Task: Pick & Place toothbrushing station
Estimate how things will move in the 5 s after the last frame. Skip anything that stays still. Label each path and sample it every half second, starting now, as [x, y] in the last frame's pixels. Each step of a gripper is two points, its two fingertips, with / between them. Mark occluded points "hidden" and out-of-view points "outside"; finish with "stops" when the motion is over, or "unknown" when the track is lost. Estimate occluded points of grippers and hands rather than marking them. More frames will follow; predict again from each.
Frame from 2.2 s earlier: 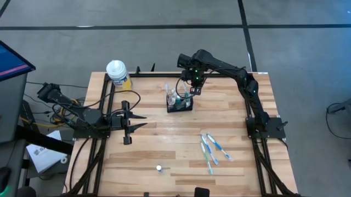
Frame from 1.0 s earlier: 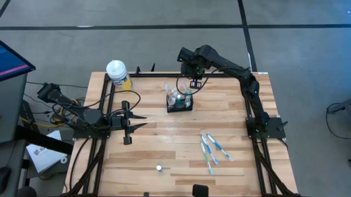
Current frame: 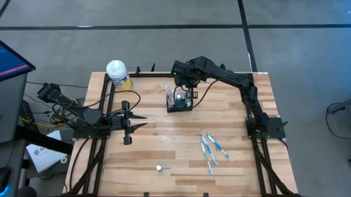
robot's right gripper: [190, 83]/[190, 83] [187, 90]/[187, 90] [187, 92]/[187, 89] [186, 99]/[186, 95] [194, 122]/[194, 118] [213, 142]/[214, 139] [218, 157]/[220, 154] [228, 162]/[230, 160] [230, 162]/[232, 159] stops

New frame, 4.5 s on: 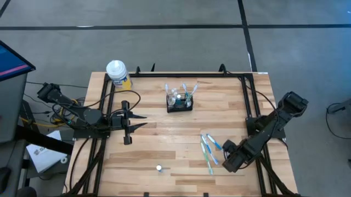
blue and white toothbrush: [219, 147] [219, 146] [221, 144] [214, 137] [202, 129] [195, 130] [190, 132] [188, 131] stops
robot's left gripper: [147, 118]/[148, 123] [147, 118]/[148, 123] [147, 118]/[148, 123] [147, 125]/[147, 130] [154, 132]/[154, 136] [169, 136]/[169, 140] [183, 131]/[183, 135] [184, 123]/[184, 131] [190, 125]/[189, 133] [191, 128]/[191, 131] [191, 129]/[191, 130]
robot's right gripper: [232, 160]/[234, 157] [231, 160]/[232, 159] [231, 157]/[231, 157] [215, 148]/[215, 148] [200, 135]/[200, 135] [192, 134]/[192, 134] [188, 133]/[188, 133] [186, 132]/[186, 132] stops

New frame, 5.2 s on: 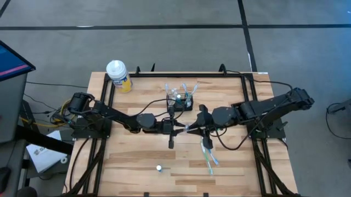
blue and white toothbrush: [186, 131] [176, 120] [168, 110] [167, 102] [168, 94] [170, 95] [170, 95] stops
robot's left gripper: [191, 129]/[191, 129] [181, 122]/[181, 122] [169, 106]/[169, 106] [169, 99]/[169, 99] [169, 90]/[170, 90] [172, 92]/[173, 92] [170, 93]/[170, 93] [172, 95]/[172, 95] stops
robot's right gripper: [187, 131]/[187, 128] [190, 128]/[191, 124] [190, 127]/[191, 123] [202, 123]/[202, 121] [209, 120]/[209, 117] stops

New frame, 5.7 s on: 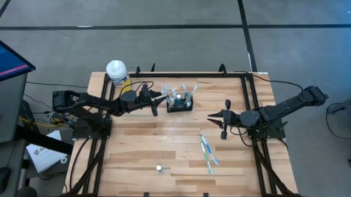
robot's left gripper: [165, 93]/[167, 97] [167, 94]/[169, 97] [168, 98]/[169, 101] [168, 101]/[169, 104] [165, 102]/[167, 105] [161, 112]/[162, 115] [157, 124]/[157, 125] [154, 141]/[154, 141] [154, 159]/[154, 159] [155, 166]/[155, 166] [157, 163]/[154, 166]

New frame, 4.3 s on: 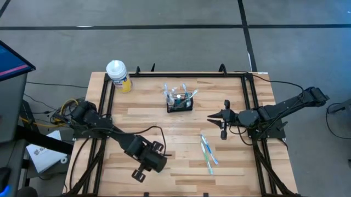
robot's left gripper: [154, 166]/[153, 166] [156, 164]/[155, 166] [159, 164]/[153, 169] [162, 165]/[155, 170] [163, 166]/[157, 171] [162, 168]/[156, 172] [162, 170]/[157, 173] [161, 170]/[158, 172] [166, 165]/[163, 167] [174, 147]/[173, 151] [178, 135]/[178, 139]

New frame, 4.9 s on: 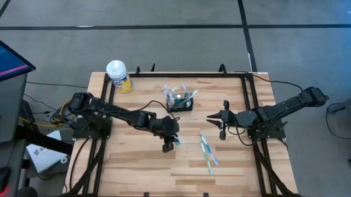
teal toothpaste tube with white cap: [176, 141] [176, 132] [179, 116] [180, 107] [180, 99] [181, 96] [182, 95] [185, 93] [184, 91] [180, 91] [180, 97]
robot's left gripper: [177, 137]/[178, 140] [177, 128]/[178, 131] [180, 112]/[181, 115] [180, 102]/[180, 105] [181, 94]/[182, 97] [180, 89]/[181, 91] [181, 89]/[182, 92] [184, 89]/[185, 92] [183, 79]/[184, 82] [182, 85]/[183, 88] [183, 89]/[183, 92]

